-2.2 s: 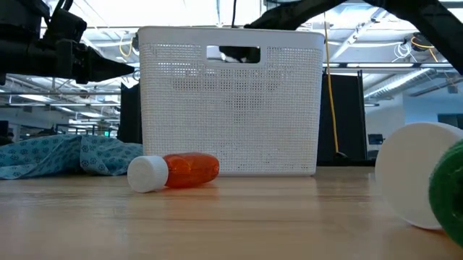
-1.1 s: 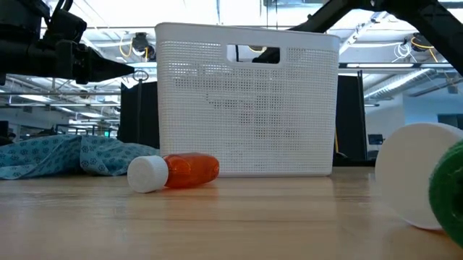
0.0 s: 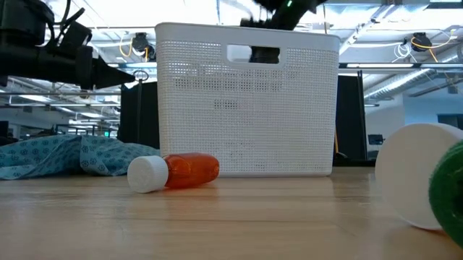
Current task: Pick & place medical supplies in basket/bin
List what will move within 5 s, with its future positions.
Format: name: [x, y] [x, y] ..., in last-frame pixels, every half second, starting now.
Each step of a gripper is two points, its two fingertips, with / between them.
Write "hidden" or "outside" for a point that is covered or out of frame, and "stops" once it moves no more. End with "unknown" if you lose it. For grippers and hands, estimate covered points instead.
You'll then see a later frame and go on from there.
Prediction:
robot's left gripper: [136, 78]/[136, 78] [140, 92]/[140, 92] [148, 98]/[149, 98] [159, 102]/[159, 102] [169, 101]/[169, 101] [181, 107]/[181, 107] [179, 109]/[179, 109] [161, 101]/[161, 101] [148, 61]/[148, 61] [143, 72]/[143, 72] [138, 53]/[138, 53]
robot's right gripper: [256, 71]/[255, 66] [280, 41]/[280, 41] [328, 47]/[328, 47] [354, 78]/[354, 78] [345, 104]/[345, 104] [332, 97]/[332, 97] [333, 102]/[333, 102] [352, 95]/[352, 95] [366, 25]/[366, 25] [349, 44]/[349, 44] [347, 49]/[347, 49]

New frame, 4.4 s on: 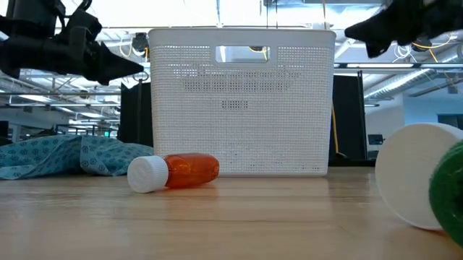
red-orange medicine bottle with white cap: [174, 172] [174, 172] [174, 172] [174, 172] [174, 172] [174, 172] [174, 172] [174, 172] [173, 171] [163, 133] [134, 2]
robot's left gripper: [144, 67]/[144, 67] [140, 55]/[140, 55] [137, 5]/[137, 5] outside [193, 91]/[193, 91] [184, 109]/[203, 99] [178, 145]/[209, 143] [182, 168]/[212, 175] [180, 180]/[198, 191] [189, 154]/[193, 156] outside
robot's right gripper: [350, 35]/[350, 35] [349, 51]/[349, 51] [344, 45]/[344, 45] [344, 39]/[344, 39] [346, 32]/[346, 32] stops

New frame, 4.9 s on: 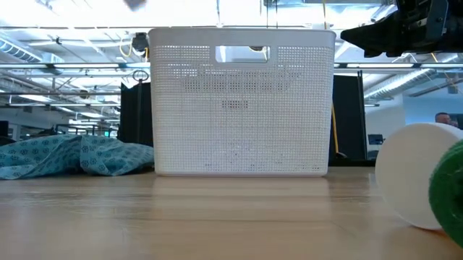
red-orange medicine bottle with white cap: [136, 1] [125, 6] [114, 11] [163, 3] hidden hidden hidden hidden hidden hidden hidden
robot's left gripper: outside outside [123, 6]/outside [202, 7]/[206, 2] [240, 115]/[244, 114] [228, 149]/[233, 149] [230, 146]/[236, 147] [227, 39]/[227, 37] [163, 27]/[163, 27] [141, 40]/[141, 40] [136, 51]/[136, 51]

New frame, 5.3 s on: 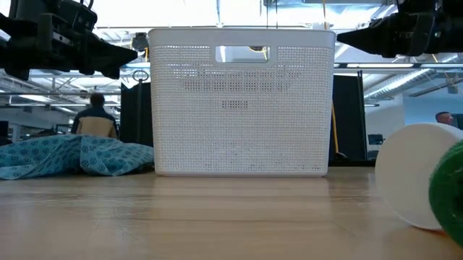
green bandage roll: [452, 192] [452, 192] [452, 192] [452, 192] [452, 192] [451, 190] [449, 186] hidden hidden [375, 10] hidden
amber pill bottle with wide white lid: [427, 176] [427, 176] [427, 176] [427, 176] [427, 176] [422, 176] [415, 175] [424, 176] [435, 178] stops
robot's left gripper: [136, 52]/[136, 52] [141, 56]/[139, 55] [141, 56]/[139, 54] [143, 54]/[142, 52] [144, 53]/[142, 51] [143, 53]/[142, 50] [143, 53]/[142, 50] [143, 53]/[142, 50] [143, 53]/[142, 51] stops
robot's right gripper: [342, 36]/[342, 36] [340, 19]/[340, 19] outside outside outside outside outside outside outside [379, 11]/[372, 14] outside

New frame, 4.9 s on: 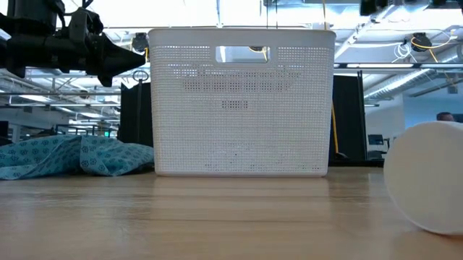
robot's left gripper: [146, 58]/[145, 56] [146, 49]/[145, 48] [146, 52]/[145, 51] [146, 54]/[146, 53] [146, 54]/[145, 53] [146, 57]/[145, 55] [146, 60]/[146, 59] [146, 60]/[146, 59] [145, 75]/[145, 73] stops
robot's right gripper: outside outside [250, 58]/[250, 58] [250, 127]/[250, 127] [250, 128]/[249, 128] [248, 106]/[246, 107] [266, 19]/[266, 19] outside [355, 26]/[355, 26] [385, 8]/[385, 8] [389, 22]/[389, 22]

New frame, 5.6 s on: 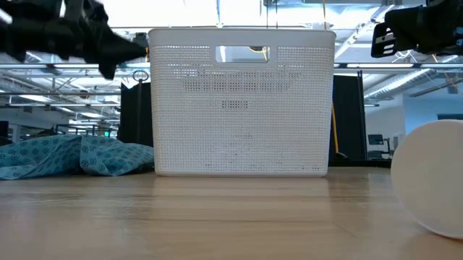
amber pill bottle with wide white lid: [436, 179] [436, 179] [436, 179] [436, 179] [436, 179] [436, 179] [429, 174] [430, 168] [435, 161] [415, 148] [382, 135]
robot's left gripper: [147, 50]/[146, 48] outside outside [355, 8]/outside [435, 34]/outside [437, 147]/outside [364, 194]/outside [395, 177]/outside [402, 183]/outside [443, 72]/outside outside
robot's right gripper: [388, 22]/[388, 22] [388, 22]/[388, 22] [373, 32]/[373, 32] [372, 32]/[372, 32] [363, 50]/[363, 50] [363, 44]/[363, 44] [363, 45]/[363, 45] [364, 45]/[364, 45] [364, 52]/[364, 52] [364, 54]/[364, 54] [364, 56]/[364, 56]

